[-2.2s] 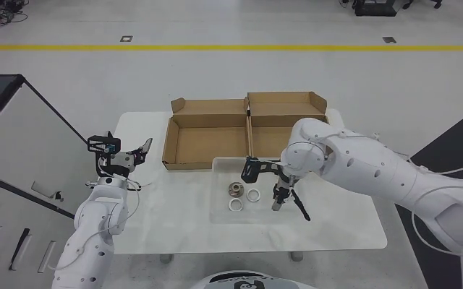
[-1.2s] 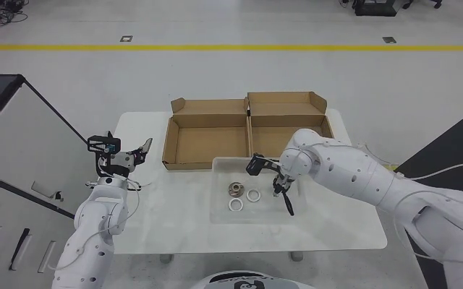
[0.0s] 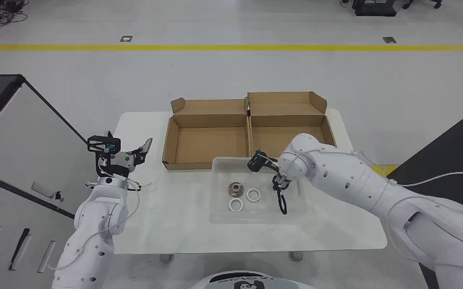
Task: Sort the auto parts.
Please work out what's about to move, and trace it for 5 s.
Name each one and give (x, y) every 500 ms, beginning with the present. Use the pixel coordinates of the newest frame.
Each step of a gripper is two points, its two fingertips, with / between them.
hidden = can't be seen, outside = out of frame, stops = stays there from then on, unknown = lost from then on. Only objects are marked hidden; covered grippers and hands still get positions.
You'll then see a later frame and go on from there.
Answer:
small silver bolt: hidden hidden hidden hidden (273, 166) (266, 160) (261, 150) (281, 137) (295, 143) (322, 152) (338, 151)
robot's right gripper: (276, 189)/(281, 182) (279, 186)/(279, 185) (272, 180)/(272, 180) (264, 180)/(264, 180) (268, 170)/(268, 169) (271, 162)/(271, 162) (256, 147)/(256, 147) (270, 133)/(270, 133) (281, 134)/(280, 134) (311, 149)/(310, 148) (340, 146)/(339, 146)

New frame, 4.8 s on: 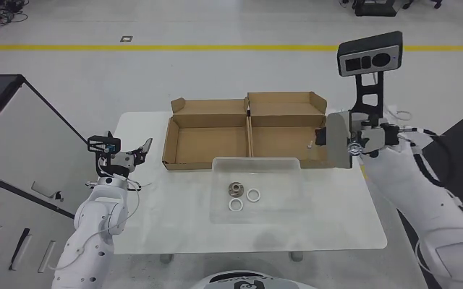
small silver bolt: (354, 149) (312, 153) (372, 138) (319, 143) (318, 138) (319, 134) (287, 144) (287, 144) (287, 144) (303, 130) (322, 125)
robot's right gripper: (341, 146)/(340, 146) (297, 150)/(296, 150) (349, 140)/(348, 140) (302, 143)/(301, 143) (298, 142)/(297, 142) (322, 126)/(321, 126) (277, 144)/(276, 144) (277, 144)/(276, 144) (277, 144)/(276, 144) (303, 130)/(303, 130) (324, 129)/(323, 130)

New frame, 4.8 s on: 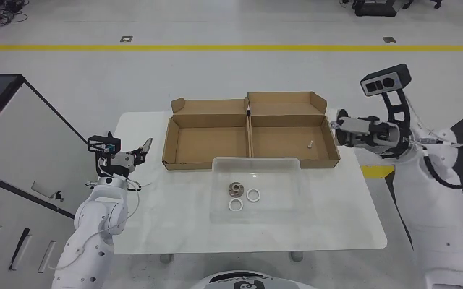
small silver bolt: (333, 126) (306, 124) (303, 117) (291, 119) hidden hidden hidden hidden (296, 148) stops
robot's right gripper: (329, 126)/(328, 126) (305, 124)/(305, 124) (303, 113)/(303, 113) (293, 119)/(293, 119) (286, 125)/(287, 125) (287, 128)/(287, 128) (293, 128)/(294, 128) (297, 136)/(297, 136) (298, 145)/(299, 145) (298, 147)/(299, 147) (295, 147)/(300, 145)

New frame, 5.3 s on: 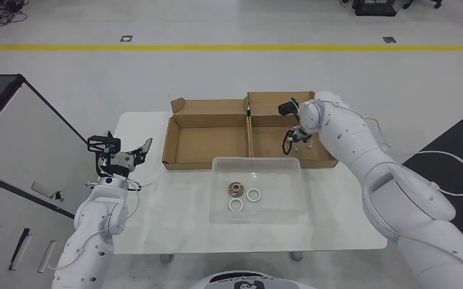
robot's left gripper: (106, 135)/(153, 141) (106, 135)/(153, 141) (106, 135)/(153, 141) (106, 135)/(153, 141) (106, 132)/(153, 139) (155, 99)/(189, 137) (196, 99)/(217, 146) (226, 116)/(236, 164) (243, 126)/(249, 174) (255, 132)/(257, 182) (255, 133)/(258, 182)
robot's right gripper: (288, 143)/(305, 137) (275, 125)/(304, 116) (310, 124)/(320, 125) (335, 115)/(324, 125) stops

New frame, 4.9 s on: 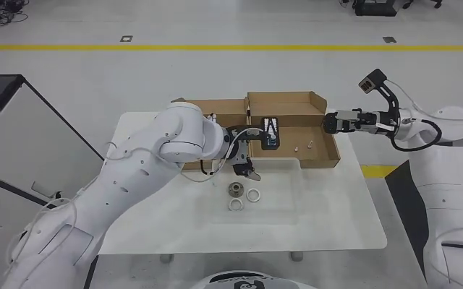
robot's left gripper: (255, 132)/(257, 182) (261, 148)/(261, 195) (264, 159)/(258, 203) (264, 174)/(261, 198) (262, 183)/(259, 202) (259, 184)/(257, 200) (254, 182)/(253, 197) (253, 184)/(252, 193) (253, 185)/(253, 194) (252, 184)/(252, 195) (252, 188)/(252, 189)

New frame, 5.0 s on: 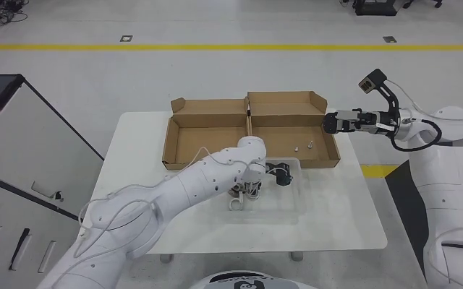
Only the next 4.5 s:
white ring: (252, 194) (250, 177) (247, 163) (237, 153) (223, 143) (208, 134) (194, 130) (179, 128) (138, 116) (125, 110)
robot's left gripper: (252, 188)/(252, 189) (251, 171)/(251, 172) (246, 155)/(246, 156) (243, 150)/(243, 151) (240, 149)/(240, 150) (224, 131)/(224, 132) (140, 93)/(139, 93) (153, 107)/(152, 108) (163, 108)/(162, 109) (122, 95)/(121, 95)

